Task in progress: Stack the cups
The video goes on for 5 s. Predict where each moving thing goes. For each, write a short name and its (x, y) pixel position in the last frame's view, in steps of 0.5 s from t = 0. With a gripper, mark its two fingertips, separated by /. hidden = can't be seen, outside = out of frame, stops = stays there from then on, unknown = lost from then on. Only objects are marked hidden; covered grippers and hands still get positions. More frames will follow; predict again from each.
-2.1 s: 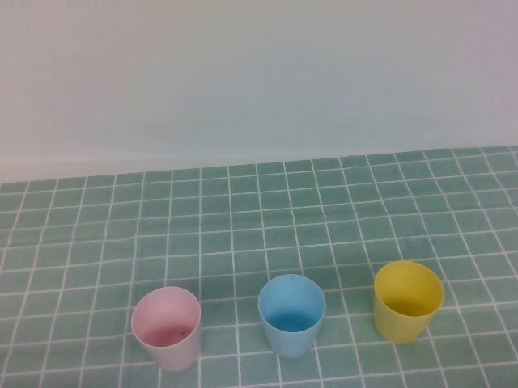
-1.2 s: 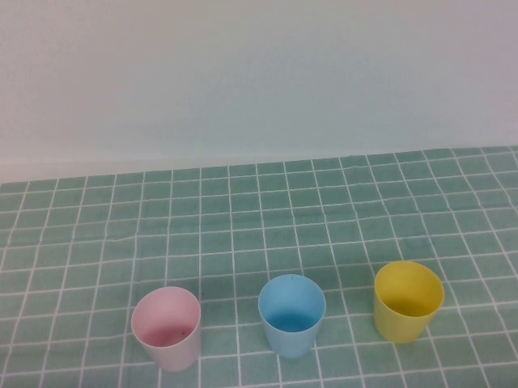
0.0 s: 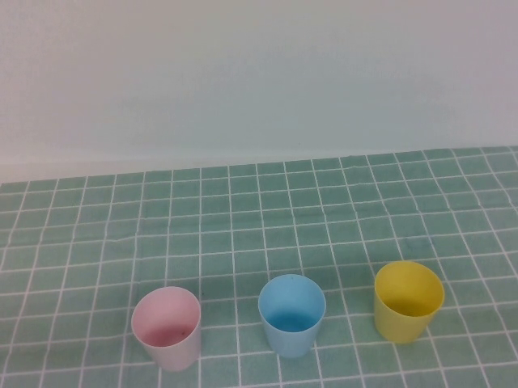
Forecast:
pink cup: (167, 328) (167, 328) (167, 328) (167, 328) (167, 328) (167, 328) (168, 327) (169, 326) (246, 276) (291, 257) (291, 281)
robot's left gripper: outside outside outside (7, 362)/(7, 362) (78, 277)/(78, 277) (124, 291)/(154, 297) (125, 300)/(155, 306) (144, 320)/(146, 320) (174, 209)/(176, 209) (269, 252)/(270, 253) (265, 267)/(266, 267)

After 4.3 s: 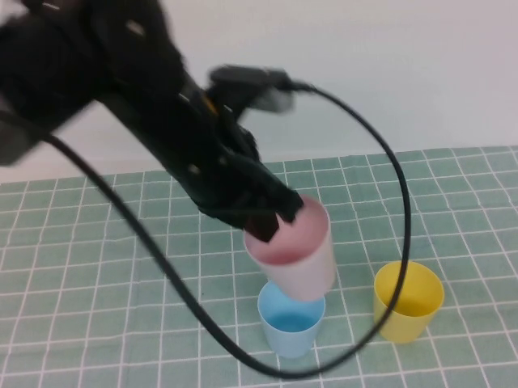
pink cup: (291, 247) (291, 271) (291, 296) (291, 306) stops
yellow cup: (408, 301) (408, 301) (408, 301) (408, 301) (408, 301) (408, 301) (407, 299) (396, 243) (314, 247) (308, 278) (306, 282)
robot's left gripper: (266, 232)/(267, 233) (265, 262)/(266, 263) (268, 268)/(271, 271) (255, 230)/(258, 232) (153, 231)/(154, 231) (70, 280)/(70, 281) (61, 276)/(61, 276) (61, 276)/(61, 276) (58, 271)/(59, 271) (61, 267)/(61, 267) (65, 263)/(65, 263)
robot's right gripper: outside outside outside outside outside (440, 273)/(459, 257) (403, 279)/(421, 267) (419, 256)/(421, 255) (322, 216)/(323, 215) (327, 263)/(328, 261) (322, 265)/(324, 264)

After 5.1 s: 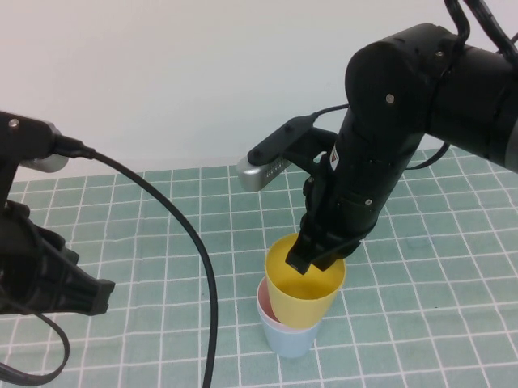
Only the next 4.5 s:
yellow cup: (304, 281) (300, 288) (296, 294) (292, 299) stops
robot's left gripper: (65, 262)/(65, 262) (65, 259)/(65, 259) outside outside outside outside outside outside stops
robot's right gripper: (318, 261)/(320, 260) (308, 259)/(309, 257) (305, 275)/(319, 262) (261, 160)/(262, 160) (263, 135)/(263, 135) (367, 176)/(367, 176) outside outside outside outside

